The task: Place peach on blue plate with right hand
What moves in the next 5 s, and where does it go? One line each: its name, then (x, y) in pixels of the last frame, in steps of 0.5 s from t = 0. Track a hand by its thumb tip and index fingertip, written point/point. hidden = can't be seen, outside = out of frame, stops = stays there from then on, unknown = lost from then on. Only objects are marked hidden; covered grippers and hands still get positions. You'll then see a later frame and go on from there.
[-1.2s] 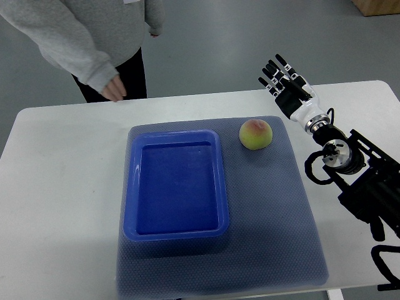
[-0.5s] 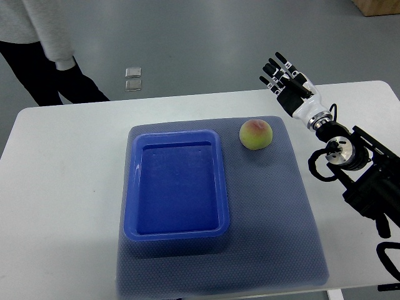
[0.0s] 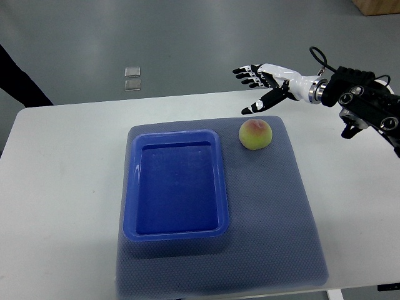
yellow-red peach: (256, 134) (256, 134) (256, 134) (256, 135) (249, 103) (212, 74) (148, 125) (173, 151) (178, 169) (179, 181) (178, 185)
black and white robot hand: (242, 112)/(234, 71) (266, 126)/(239, 95) (264, 144)/(237, 116) (260, 149)/(238, 123) (252, 118)/(232, 95) (219, 92)/(192, 68) (156, 141)/(128, 120) (178, 166)/(156, 144) (184, 183)/(160, 163) (177, 179)/(146, 152) (163, 110)/(145, 68)

